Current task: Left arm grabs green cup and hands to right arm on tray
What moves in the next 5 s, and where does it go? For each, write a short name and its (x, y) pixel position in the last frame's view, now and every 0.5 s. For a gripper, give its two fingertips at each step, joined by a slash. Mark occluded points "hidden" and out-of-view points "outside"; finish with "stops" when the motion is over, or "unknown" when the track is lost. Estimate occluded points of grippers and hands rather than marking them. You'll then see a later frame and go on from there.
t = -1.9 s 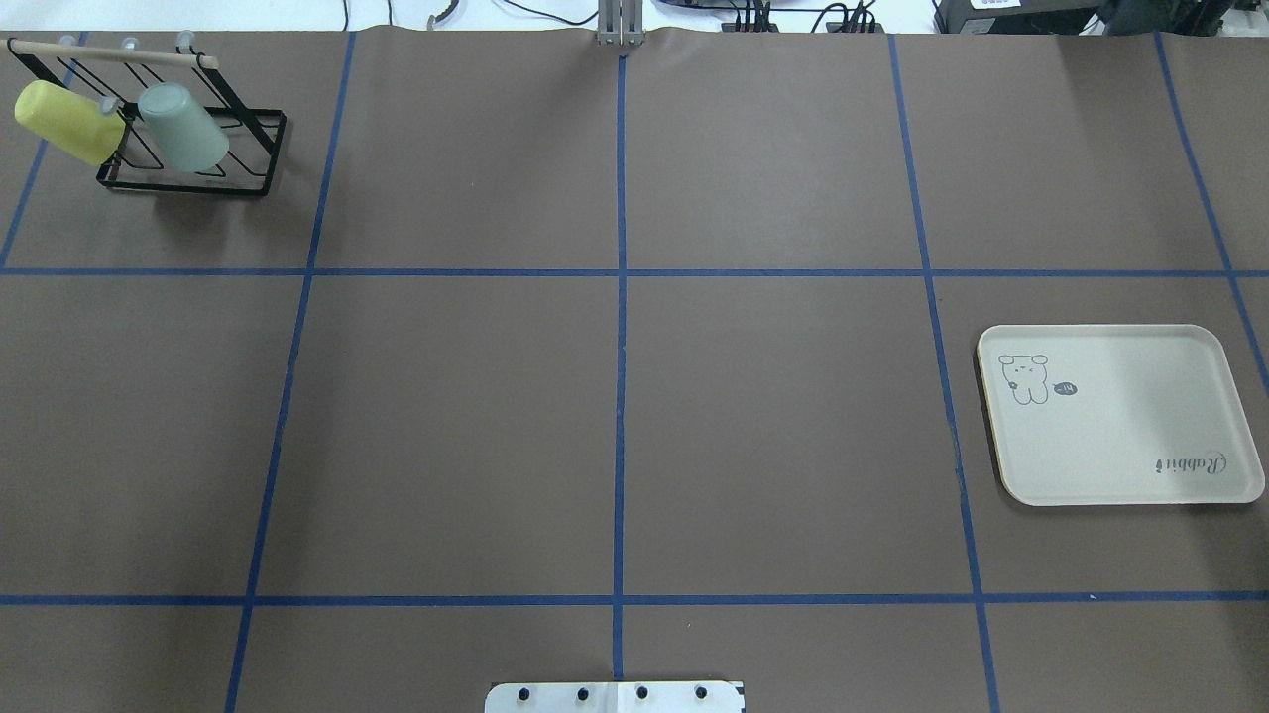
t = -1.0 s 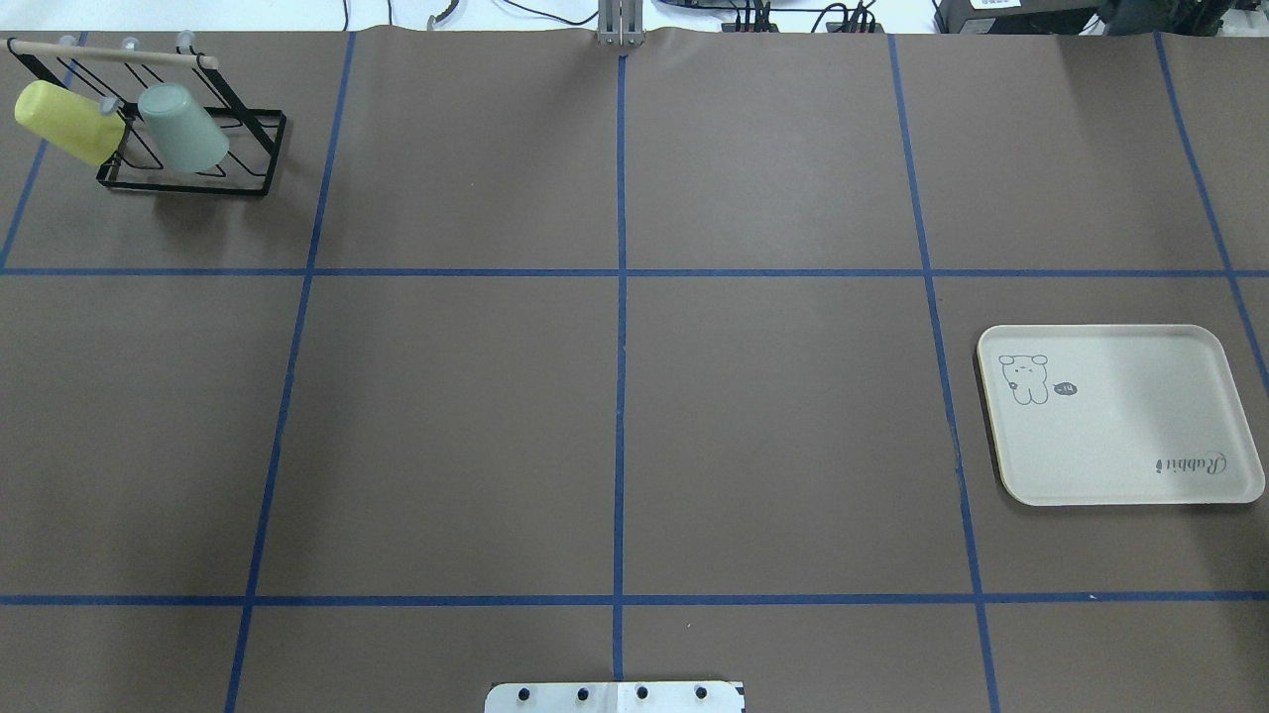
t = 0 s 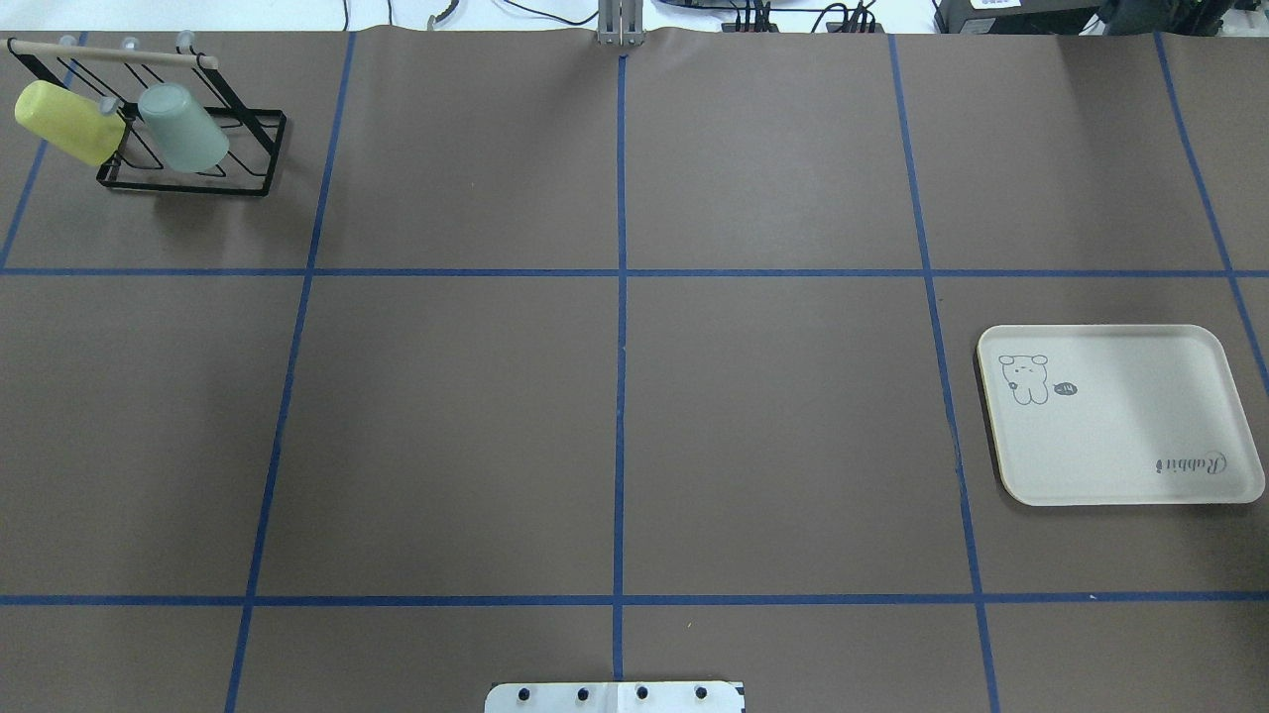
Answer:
pale green cup: (182, 127) (182, 127) (182, 127) (182, 127) (182, 127) (182, 127) (182, 129) (188, 132) (182, 135) (181, 119) (153, 93)
robot's left gripper: outside outside/(23, 80) (66, 68)/(136, 90) (120, 83)/(188, 104) (138, 85)/(205, 106) (141, 91)/(208, 111) (143, 93)/(211, 115) (152, 99)/(212, 118) (156, 106)/(203, 121) (154, 95)/(202, 111) (120, 59)/(170, 75)

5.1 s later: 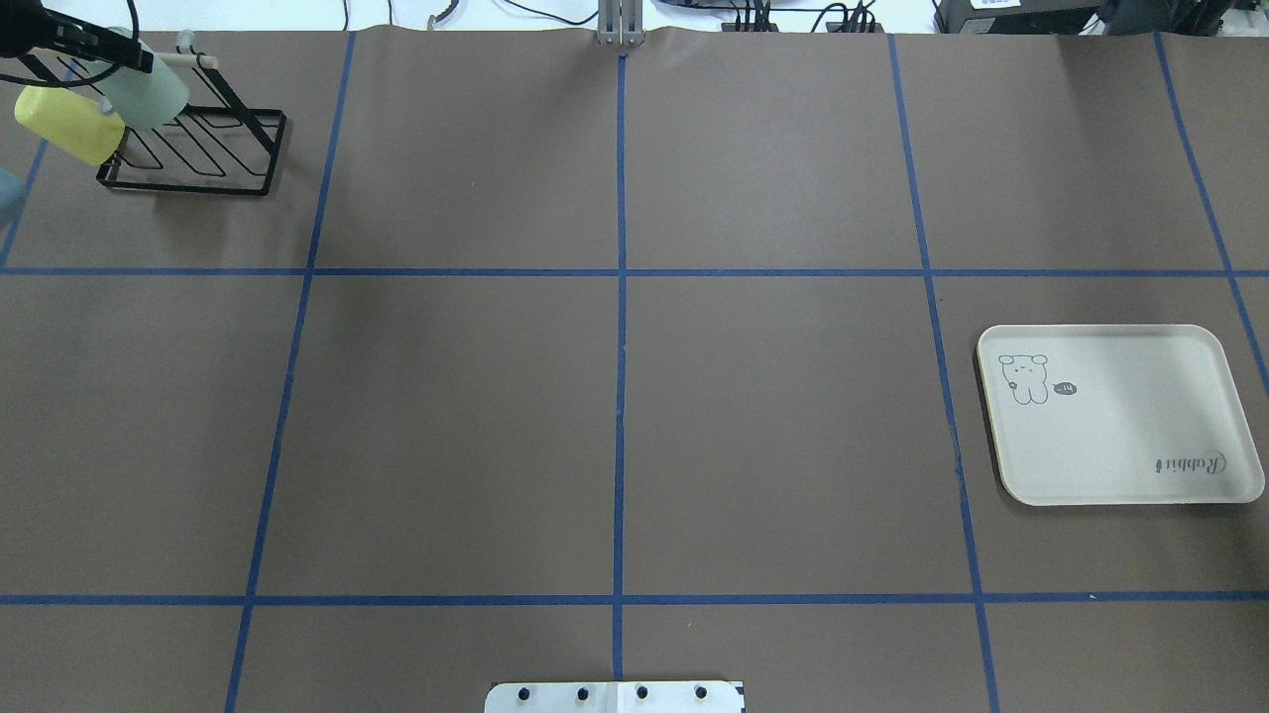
pale green cup: (139, 83) (99, 42) (121, 14) (201, 26) (278, 46) (385, 68) (448, 79) (495, 103) (512, 121) (518, 131) (520, 137)
robot's left gripper: (101, 47)/(151, 62) (42, 7)/(94, 14) outside (158, 13)/outside (243, 46)/outside (348, 82)/(364, 13) (407, 89)/(424, 10) (455, 116)/(475, 33) (466, 134)/(487, 50) (473, 146)/(495, 63) (475, 150)/(497, 68)
robot's right gripper: outside outside (1219, 146)/outside (1098, 91)/(1150, 109) (958, 52)/(1002, 91) (841, 78)/(861, 131) (741, 103)/(739, 165) (678, 113)/(665, 180) (651, 99)/(644, 170) (616, 81)/(619, 160) (595, 55)/(598, 141)

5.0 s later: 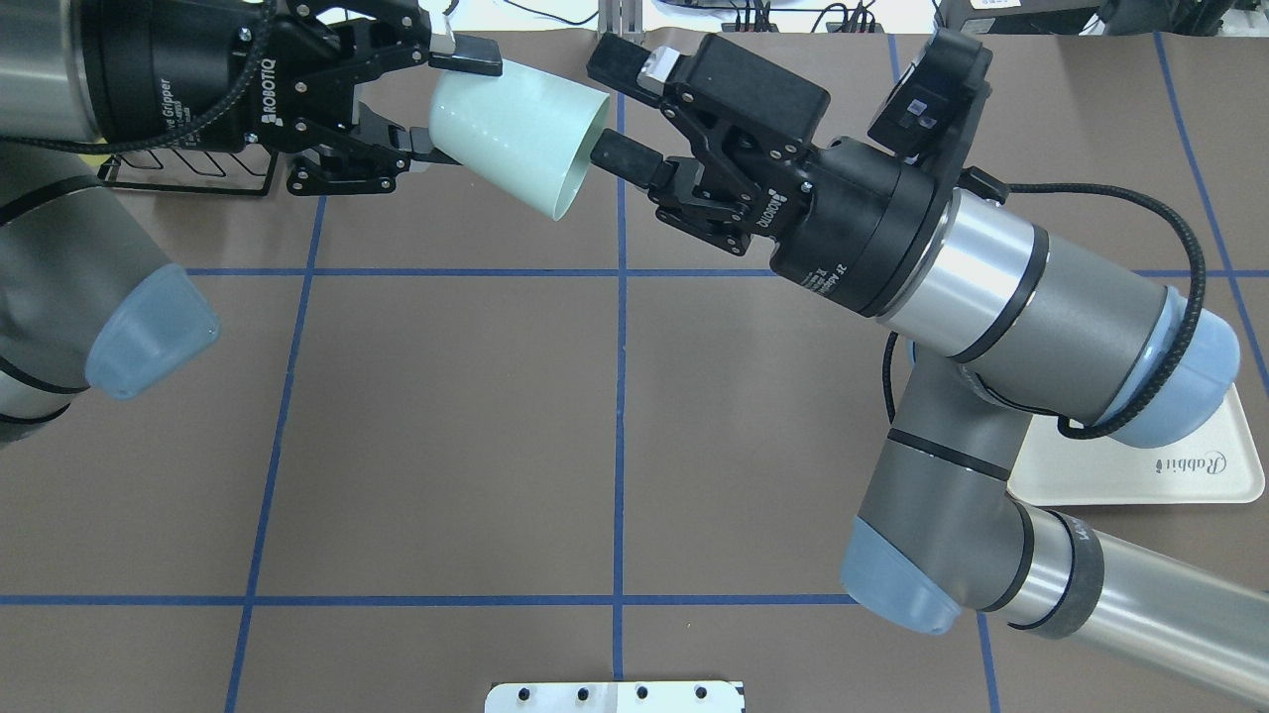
pale green cup: (520, 137) (520, 138) (520, 140) (520, 141) (520, 141) (521, 140) (527, 139) (552, 148) (577, 156) (663, 153) (786, 168)
robot's left gripper: (475, 150)/(497, 68) (477, 152)/(499, 70) (478, 154)/(501, 72) (478, 153)/(501, 72) (478, 153)/(501, 73) (479, 153)/(501, 73) (468, 162)/(496, 59) (459, 166)/(490, 53) (457, 167)/(488, 59) (455, 169)/(491, 75) (396, 201)/(435, 144)
robot's right gripper: (595, 55)/(598, 141) (573, 52)/(578, 131) (553, 79)/(560, 132) (545, 86)/(554, 126) (541, 91)/(551, 124) (540, 99)/(548, 124) (542, 104)/(544, 111) (552, 104)/(553, 108) (586, 126)/(587, 129) (651, 125)/(653, 127) (756, 144)/(759, 145)

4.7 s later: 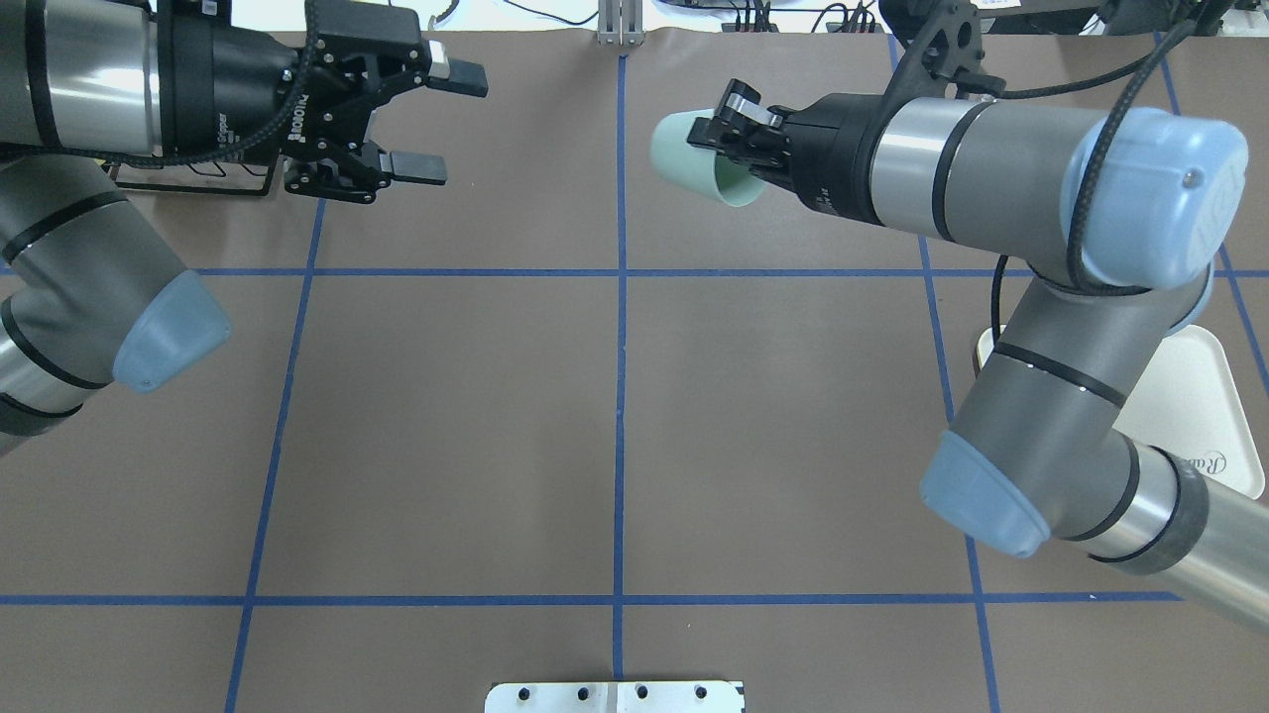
pale green cup: (710, 156) (843, 177) (987, 205) (1085, 237) (1138, 261) (1173, 279) (1181, 306) (1186, 336) (1164, 356) (1122, 370) (1116, 372)
robot's left gripper: (445, 173)/(483, 91) (353, 216)/(395, 174) (244, 217)/(303, 205) (95, 225)/(166, 243) outside/(15, 255) outside outside outside stops
robot's right gripper: (693, 133)/(695, 135) (809, 153)/(812, 154) (950, 192)/(953, 192) (1062, 242)/(1065, 241) (1099, 257)/(1102, 256) (1136, 278)/(1139, 277) (1165, 306)/(1168, 305) (1175, 336)/(1178, 336) (1114, 359)/(1117, 358) (1098, 370)/(1102, 369) (1061, 366)/(1126, 356)

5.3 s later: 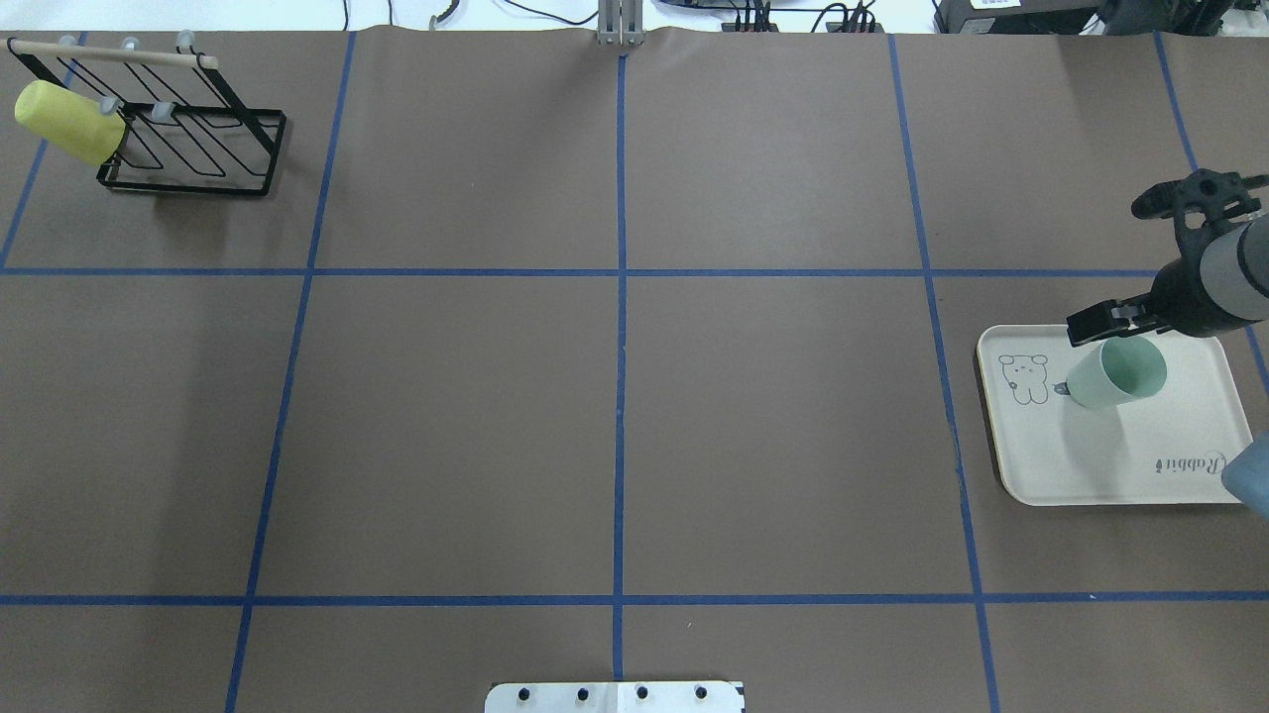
robot's right gripper: (1072, 340)/(1150, 327) (1215, 309)/outside outside outside outside outside outside outside outside stops

